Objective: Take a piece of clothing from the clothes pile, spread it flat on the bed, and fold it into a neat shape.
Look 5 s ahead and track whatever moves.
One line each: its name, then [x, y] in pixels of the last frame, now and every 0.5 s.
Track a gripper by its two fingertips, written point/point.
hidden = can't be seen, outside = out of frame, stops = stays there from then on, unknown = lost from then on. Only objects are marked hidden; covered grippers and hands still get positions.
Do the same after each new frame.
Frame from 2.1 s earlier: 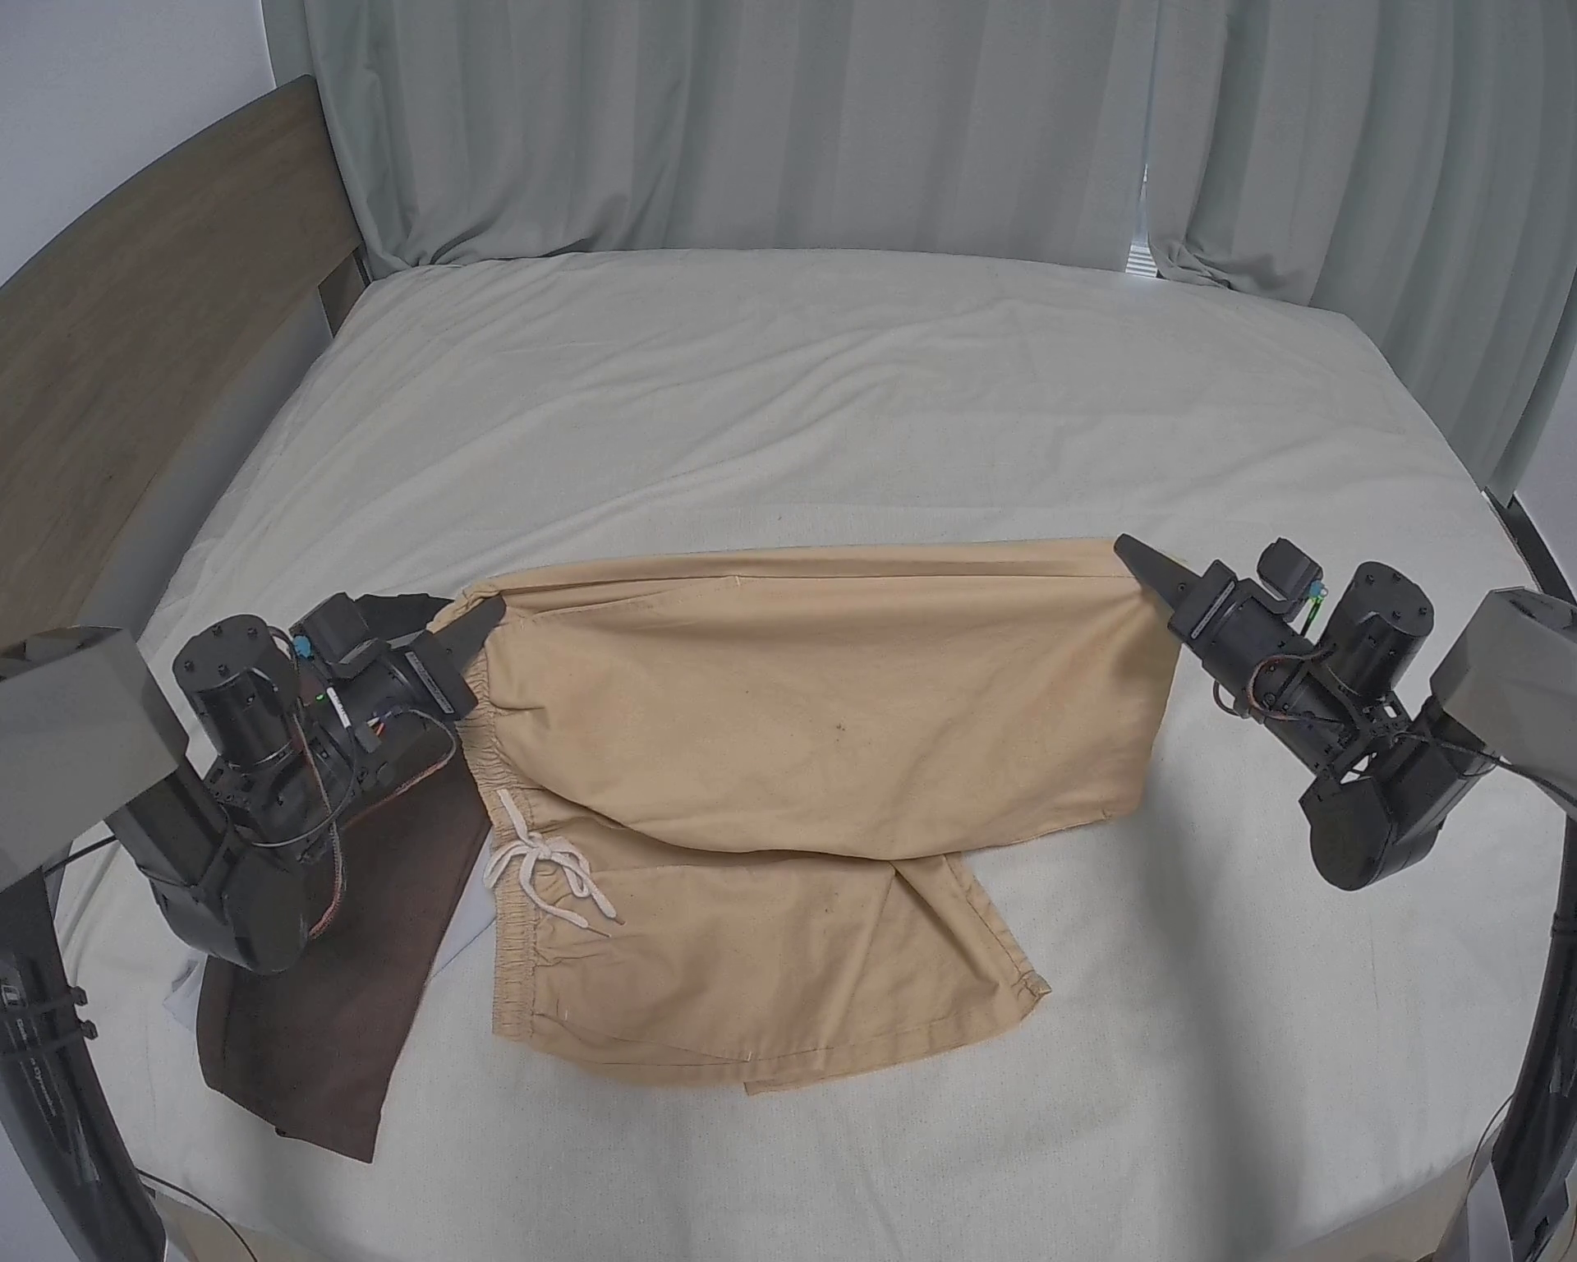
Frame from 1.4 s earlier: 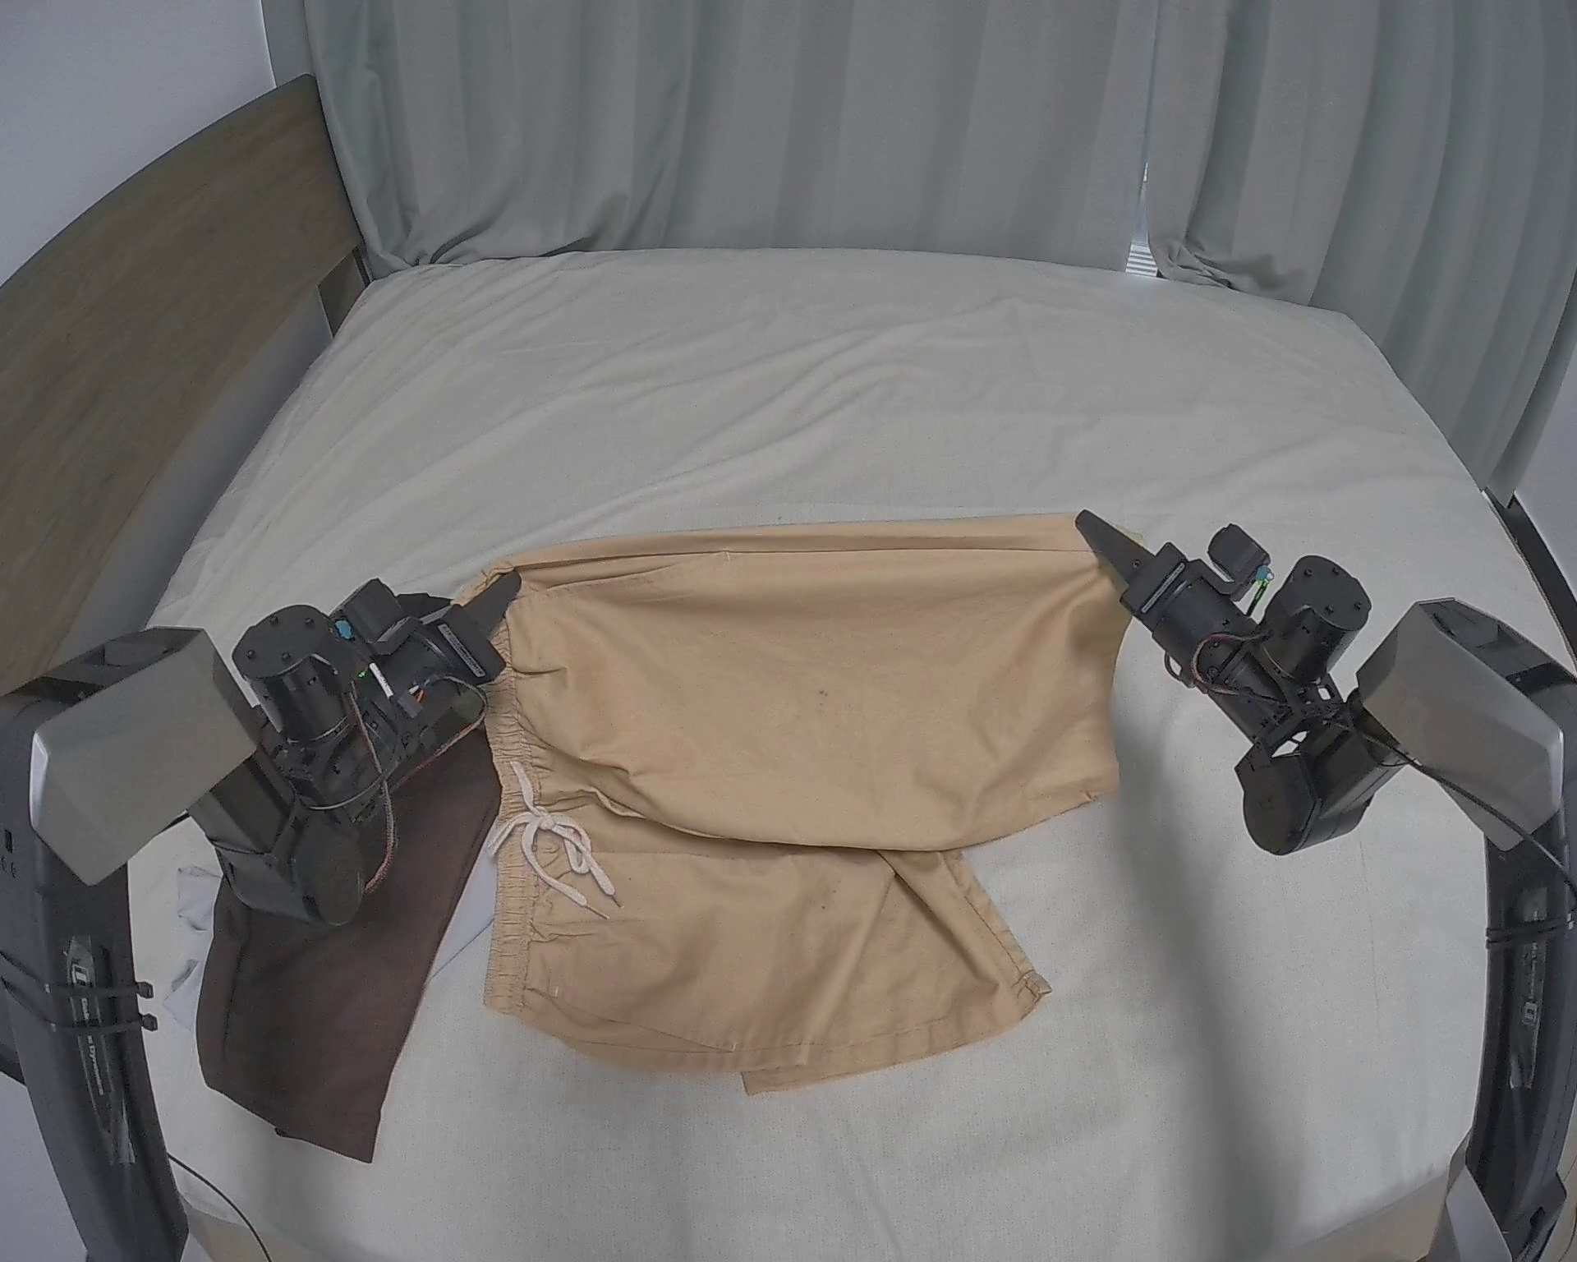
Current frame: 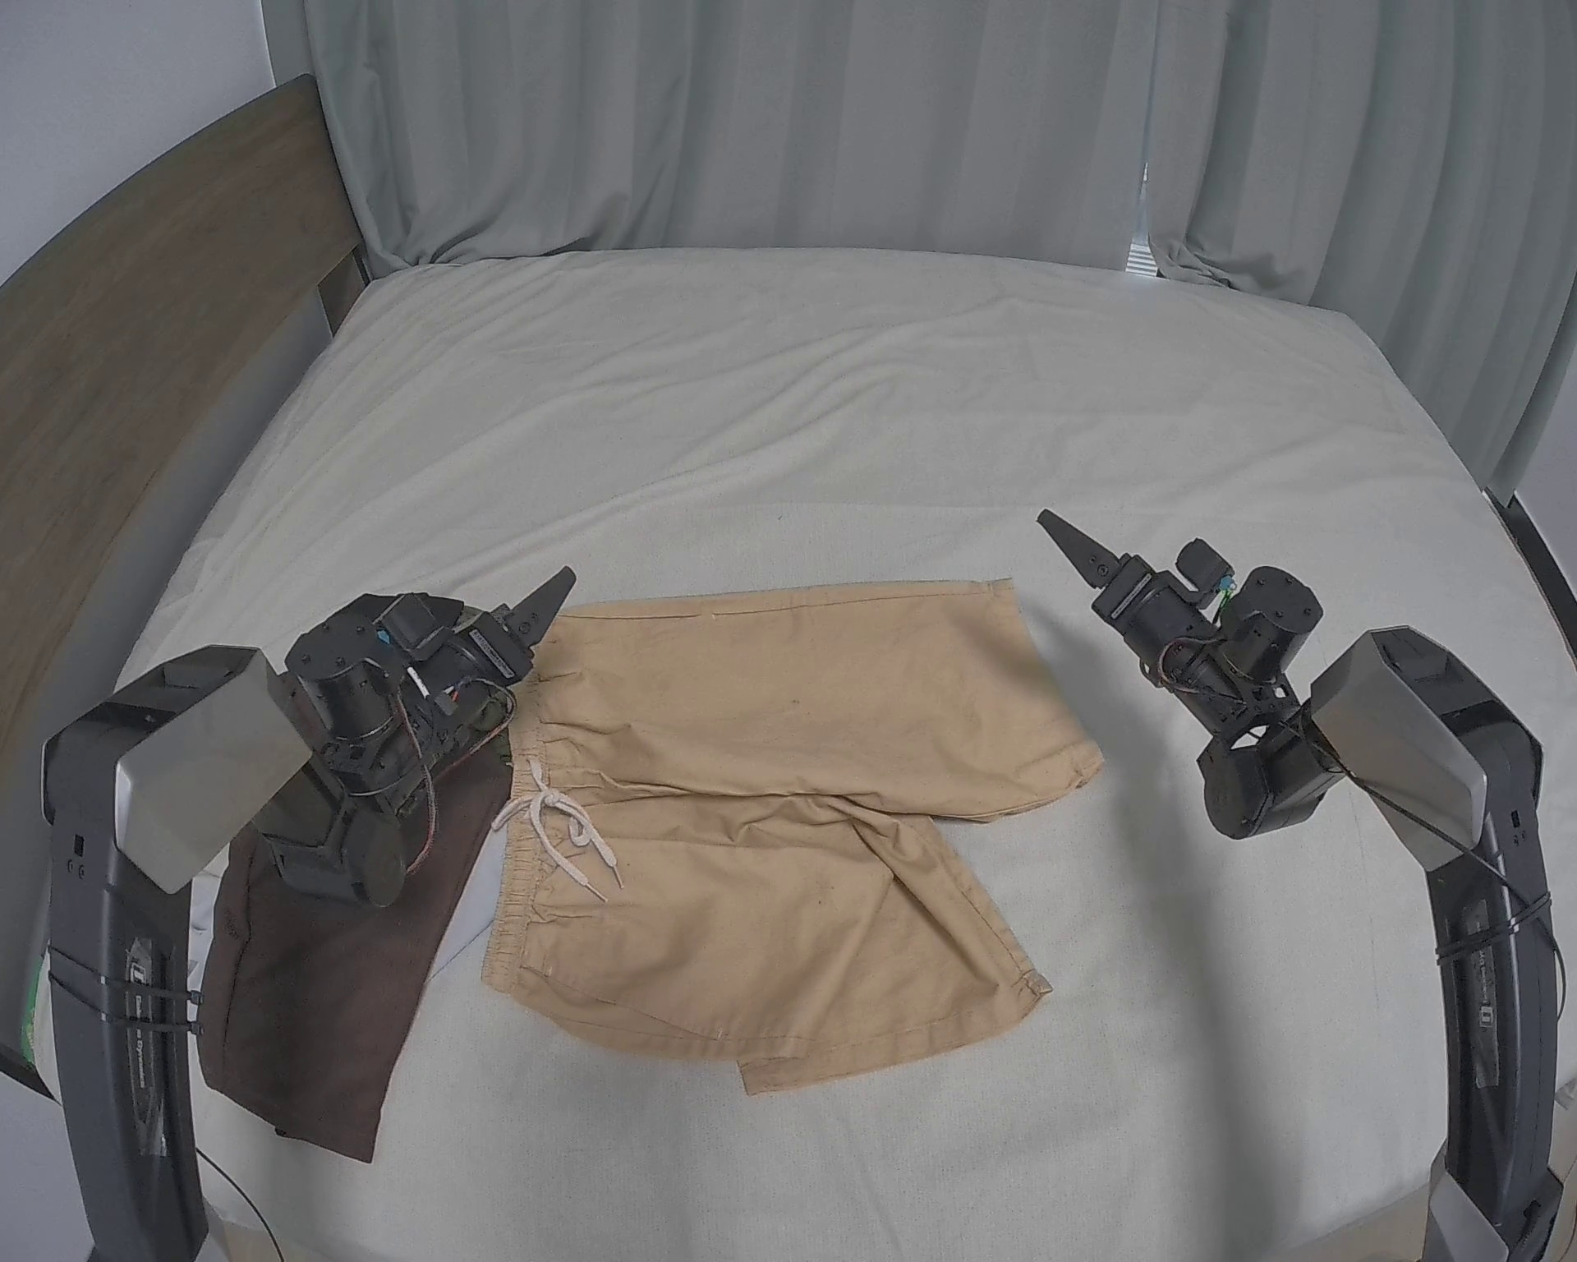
robot's left gripper: [503, 607]/[565, 574] [483, 638]/[546, 603] [452, 658]/[510, 632] [426, 683]/[496, 684] [412, 760]/[488, 802] [407, 784]/[487, 852] [408, 797]/[487, 862] stops
robot's right gripper: [1050, 513]/[1088, 546] [1055, 566]/[1095, 601] [1042, 664]/[1094, 688] [1052, 714]/[1106, 730] [1048, 774]/[1109, 778] [1044, 862]/[1103, 859] [1036, 938]/[1098, 936] [1029, 965]/[1089, 974] [998, 983]/[1056, 1003] [1015, 996]/[1018, 997] [1054, 933]/[1057, 935]

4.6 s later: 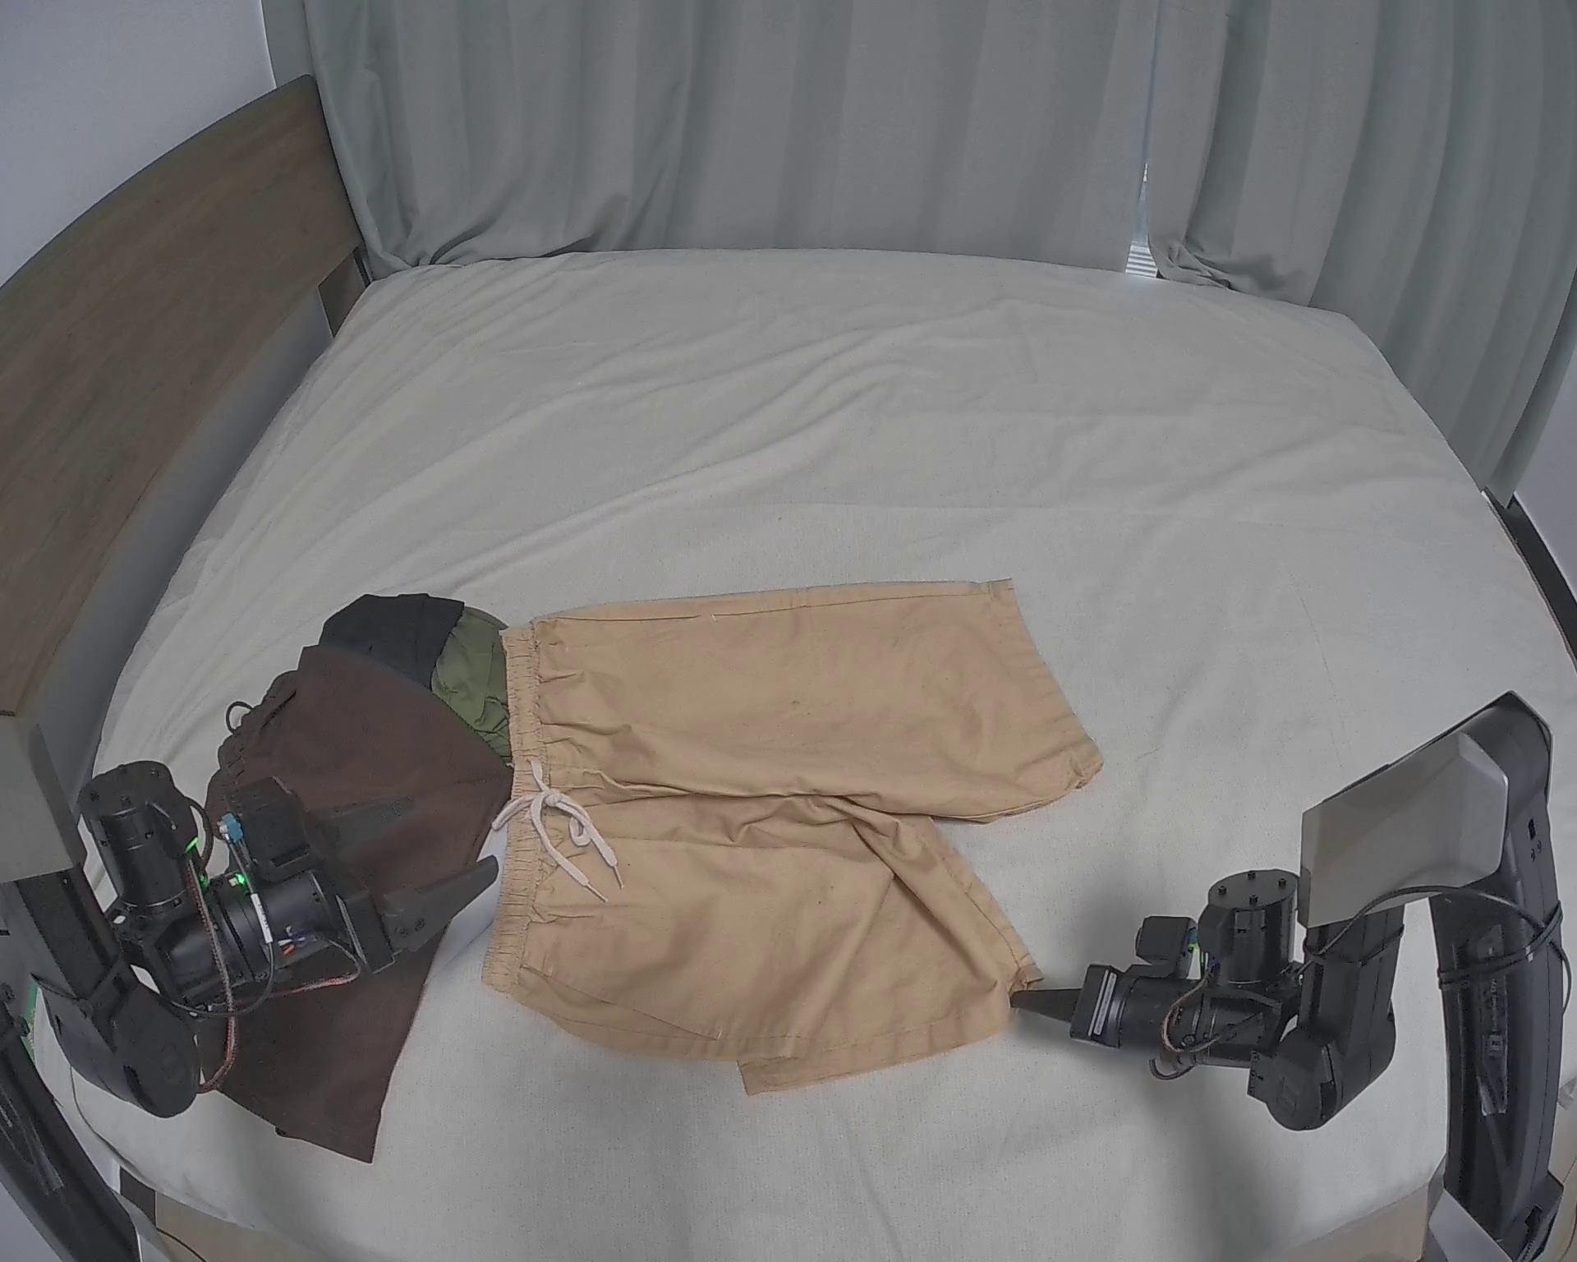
robot's right gripper: [1017, 993]/[1020, 994] [1062, 921]/[1064, 922] [1095, 853]/[1097, 854] [1104, 811]/[1106, 813] [1100, 794]/[1102, 796] [1064, 804]/[1120, 838] [1011, 951]/[1076, 960] [978, 1007]/[1046, 1009] [942, 1020]/[1011, 1026] [947, 1013]/[984, 1019] [987, 1030]/[991, 1031]

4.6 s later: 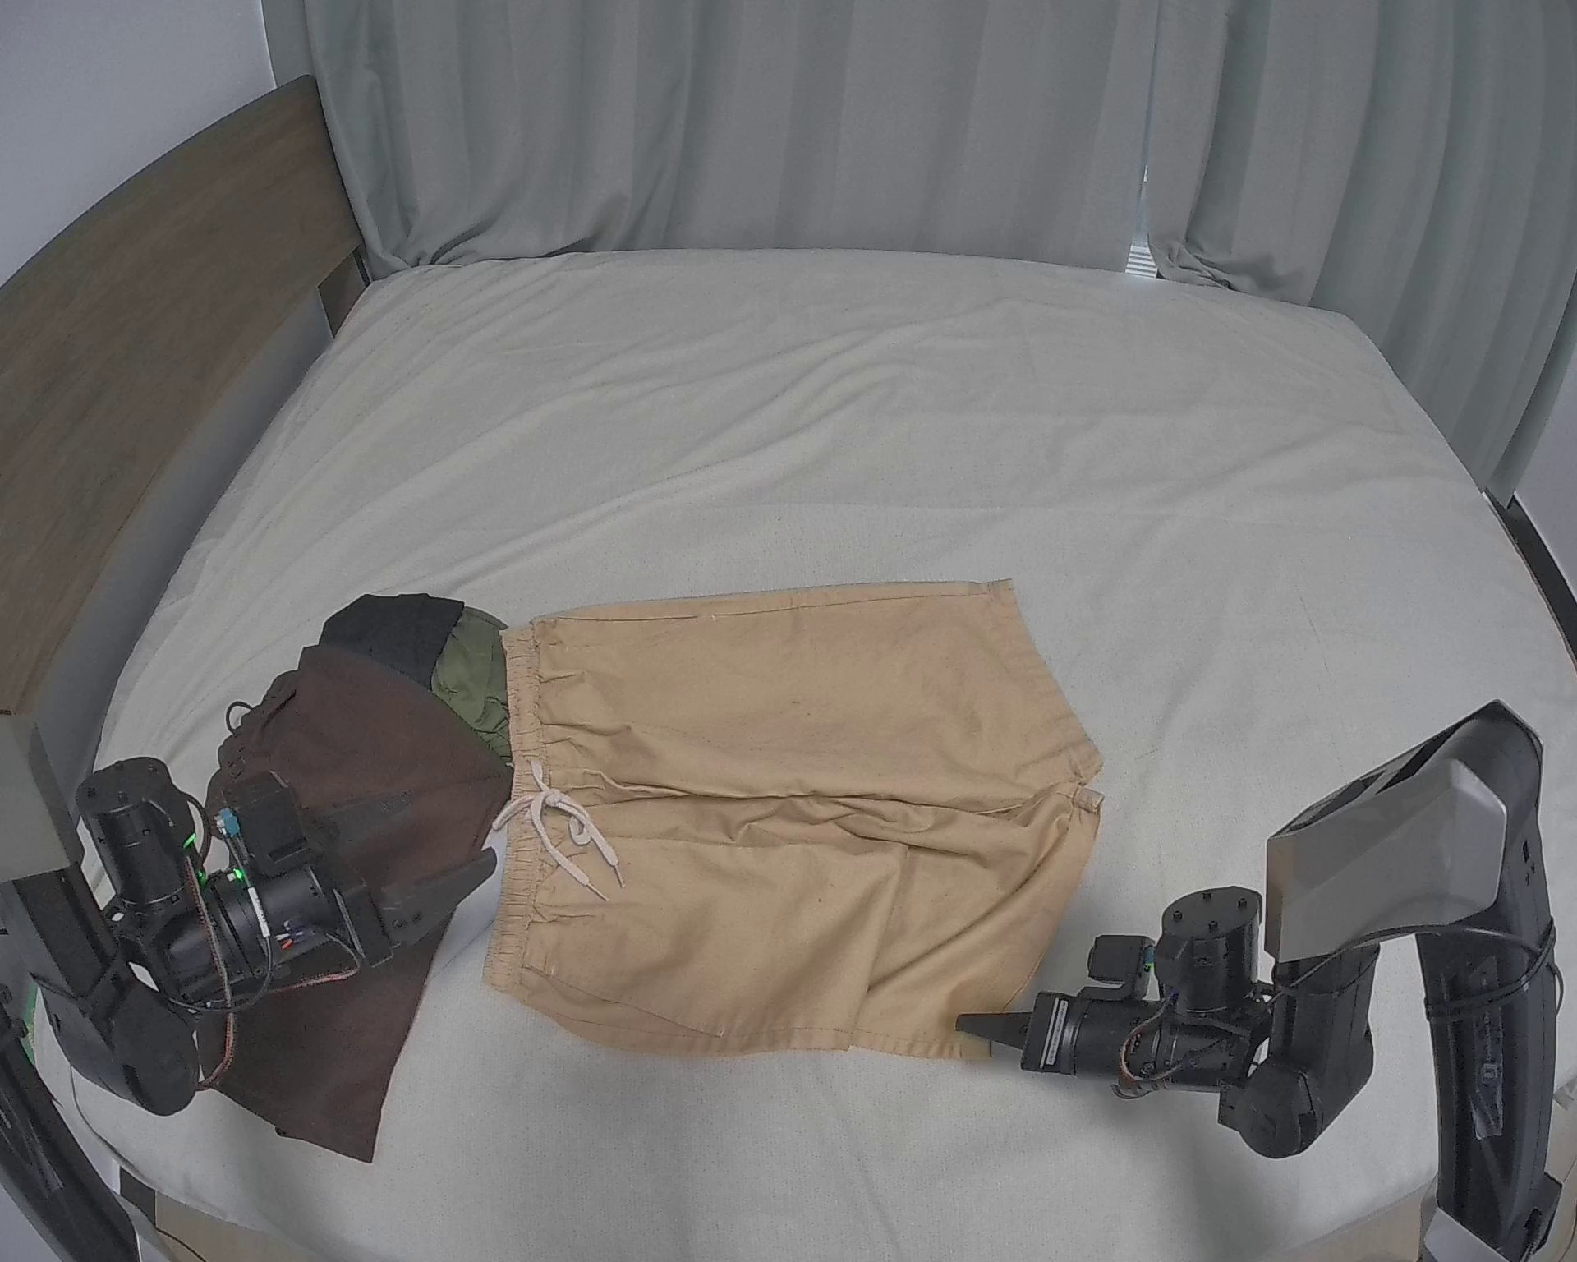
robot's left gripper: [408, 793]/[486, 854] [408, 795]/[487, 856] [411, 804]/[489, 864] [418, 826]/[494, 877] [425, 844]/[499, 892] [434, 880]/[505, 920] [446, 932]/[512, 954] [457, 964]/[522, 977] [471, 972]/[536, 971] [488, 967]/[552, 960] [522, 960]/[527, 960]
robot's right gripper: [961, 1015]/[974, 1017] [1005, 1029]/[1009, 1029] [1085, 1024]/[1089, 1024] [1102, 1013]/[1105, 1013] [1073, 1002]/[1130, 1003] [1063, 969]/[1131, 965] [1064, 954]/[1131, 949] stops

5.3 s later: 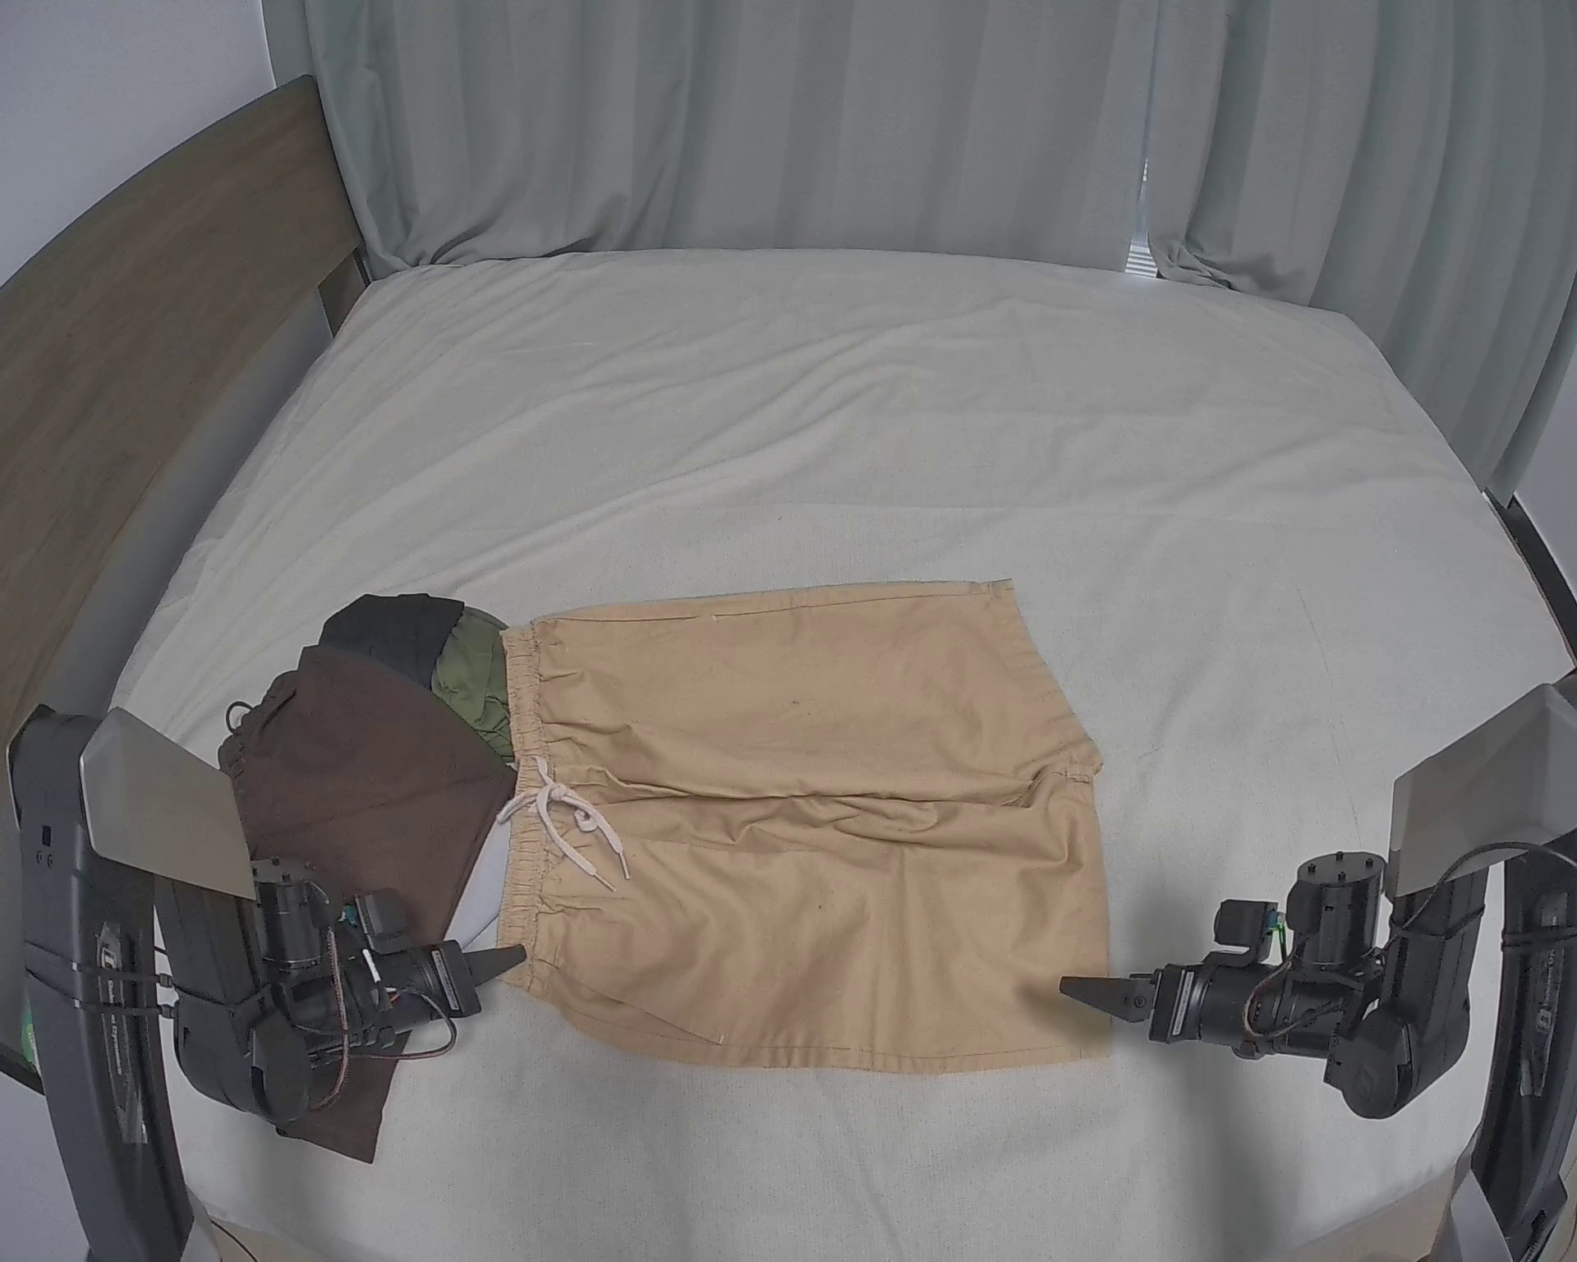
tan drawstring shorts: [803, 828] [803, 828] [803, 828] [803, 828] [805, 838] [809, 853] [812, 869] [811, 866] [807, 852] [801, 834] [792, 804]
robot's left gripper: [516, 951]/[521, 950] [506, 936]/[511, 936] [506, 936]/[510, 936] [506, 936]/[510, 936] [507, 943]/[511, 942] [499, 997]/[503, 997] [495, 1035]/[500, 1036] [487, 1030]/[491, 1031] [499, 980]/[502, 981] [498, 936]/[501, 935] [492, 898]/[496, 896]
robot's right gripper: [1067, 976]/[1134, 972] [1067, 1021]/[1134, 1007] [1043, 1047]/[1108, 1030] [1070, 1037]/[1075, 1036] [1086, 1042]/[1090, 1041] [1111, 1064]/[1115, 1063] [1106, 1062]/[1110, 1061] [1107, 1050]/[1111, 1048] [1122, 1006]/[1125, 1004] [1120, 918]/[1124, 917] [1118, 824]/[1121, 824]

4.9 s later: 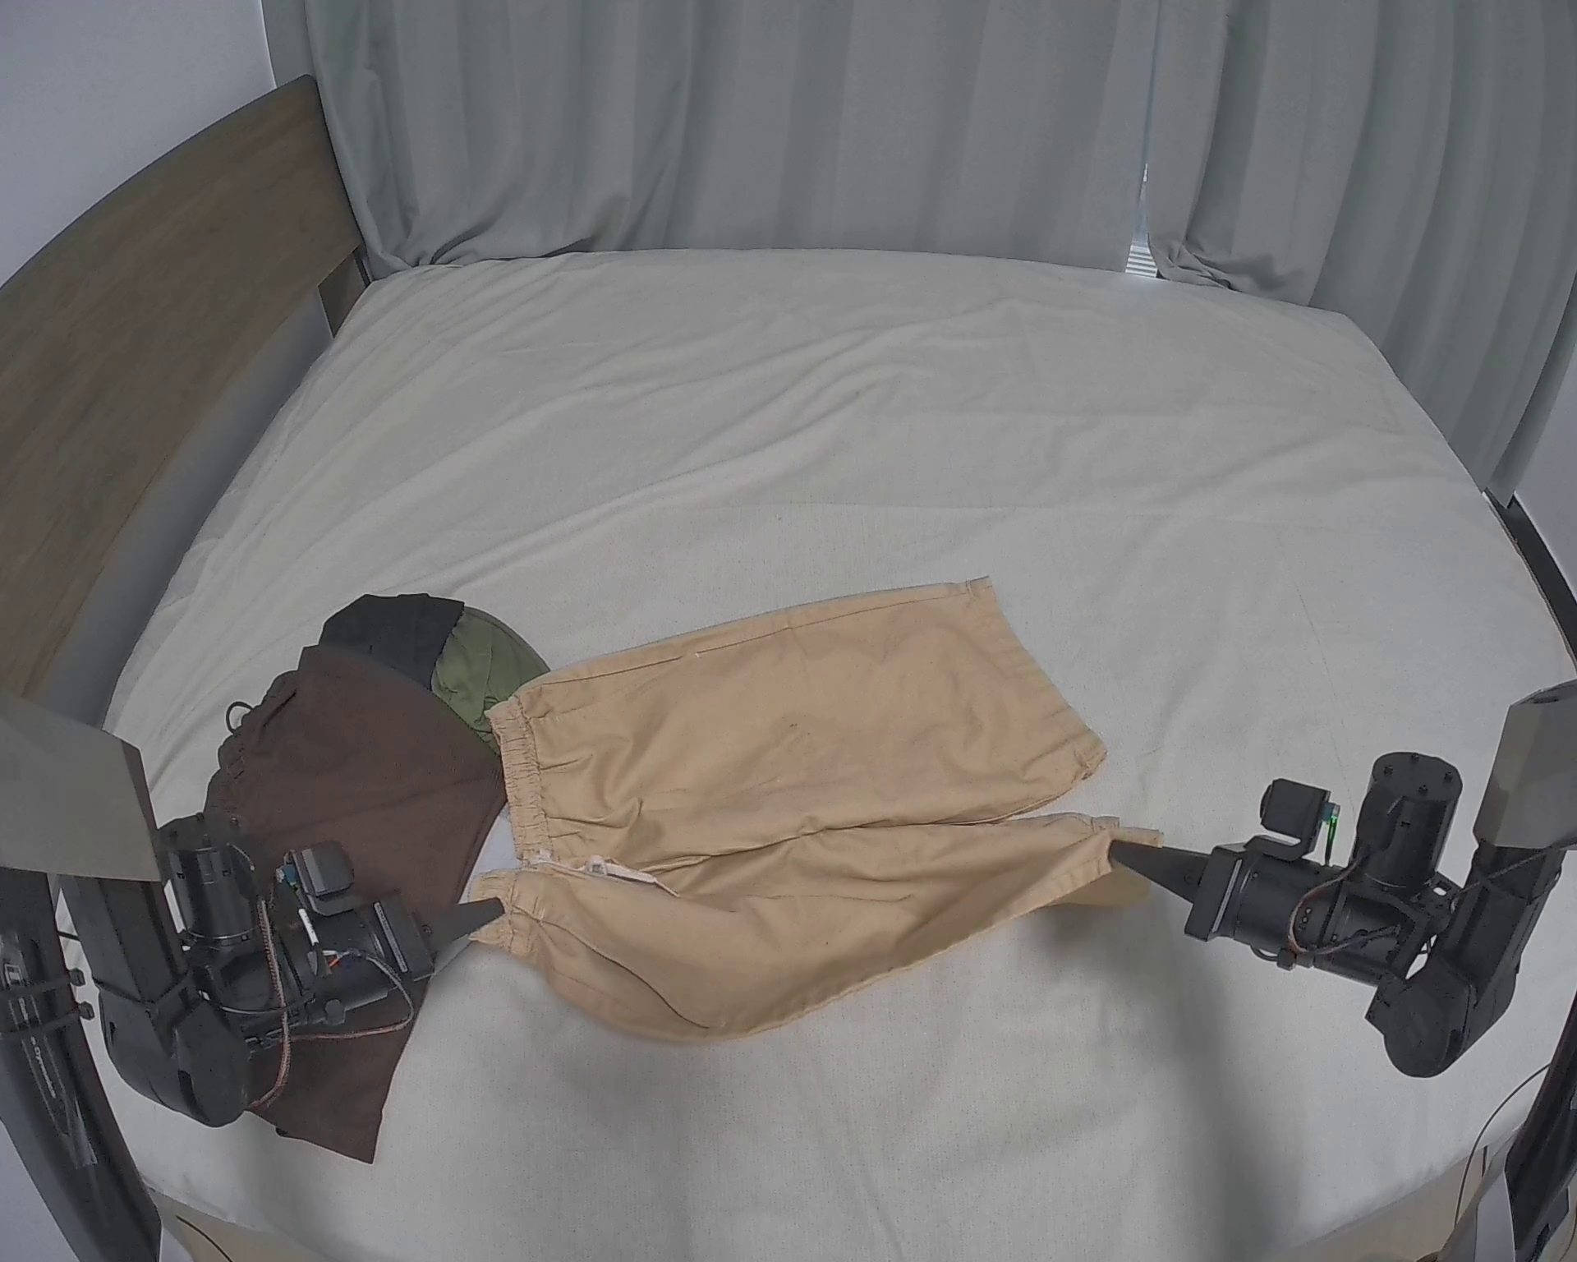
tan drawstring shorts: [791, 808] [796, 787] [801, 767] [803, 754] [803, 737] [797, 724] stops
robot's left gripper: [492, 907]/[496, 906] [490, 874]/[493, 872] [487, 839]/[491, 837] [476, 810]/[479, 807] [460, 770]/[463, 766] [456, 749]/[460, 745] [476, 728]/[479, 724] [477, 720]/[480, 715] [471, 714]/[474, 710] [473, 711]/[475, 707] [436, 714]/[472, 651]
robot's right gripper: [1117, 844]/[1121, 843] [1115, 767]/[1118, 767] [1108, 694]/[1111, 695] [1099, 637]/[1102, 638] [1080, 583]/[1083, 584] [1067, 546]/[1070, 547] [1051, 552]/[1054, 554] [1040, 547]/[1043, 549] [1029, 552]/[1033, 554] [1025, 550]/[1032, 554] [995, 542]/[1052, 567]

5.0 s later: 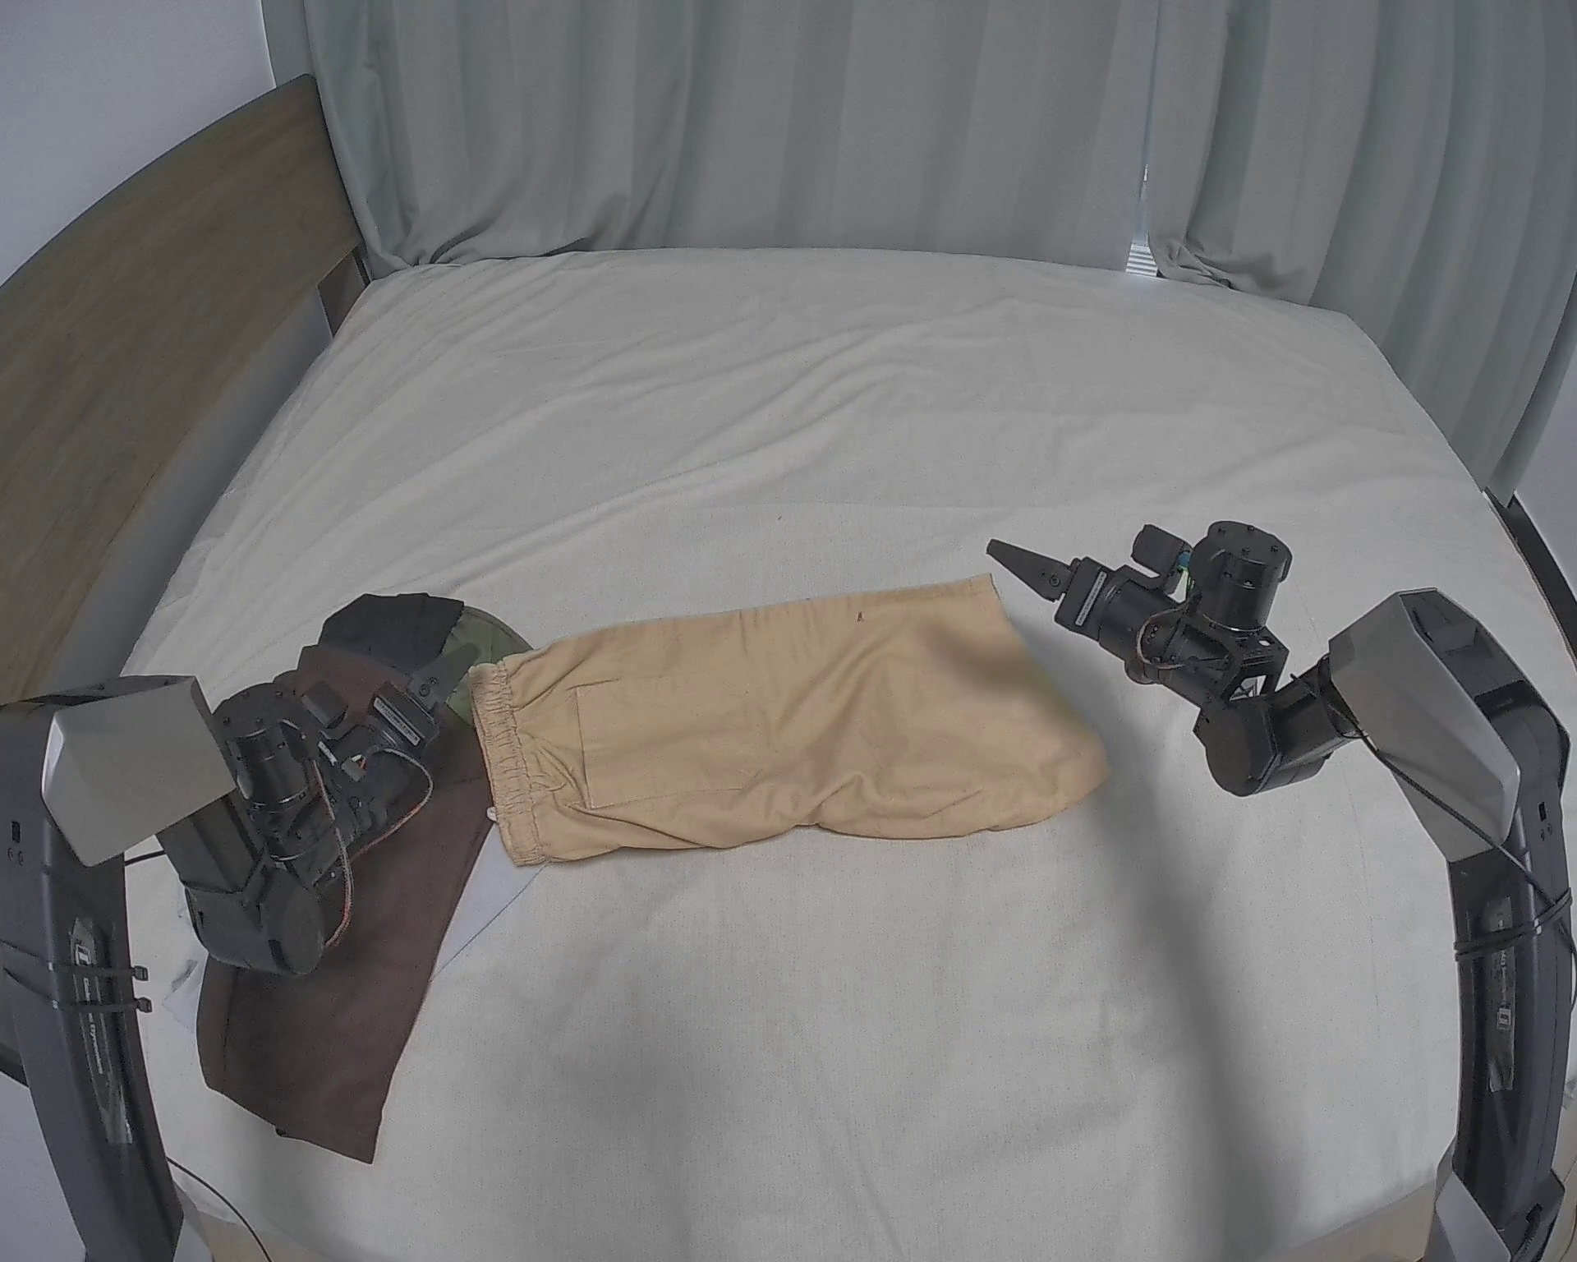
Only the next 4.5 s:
robot's left gripper: [436, 714]/[472, 651] [424, 713]/[460, 647] [426, 723]/[473, 674] [408, 733]/[483, 733] [407, 739]/[485, 745] stops
robot's right gripper: [995, 542]/[1052, 567] [1002, 589]/[1060, 614] [1039, 603]/[1088, 631] [1051, 716]/[1098, 746] [1019, 772]/[1071, 800] [1001, 794]/[1055, 822] [984, 803]/[1040, 829] [943, 803]/[1000, 826] [900, 781]/[959, 808] [898, 775]/[952, 803]

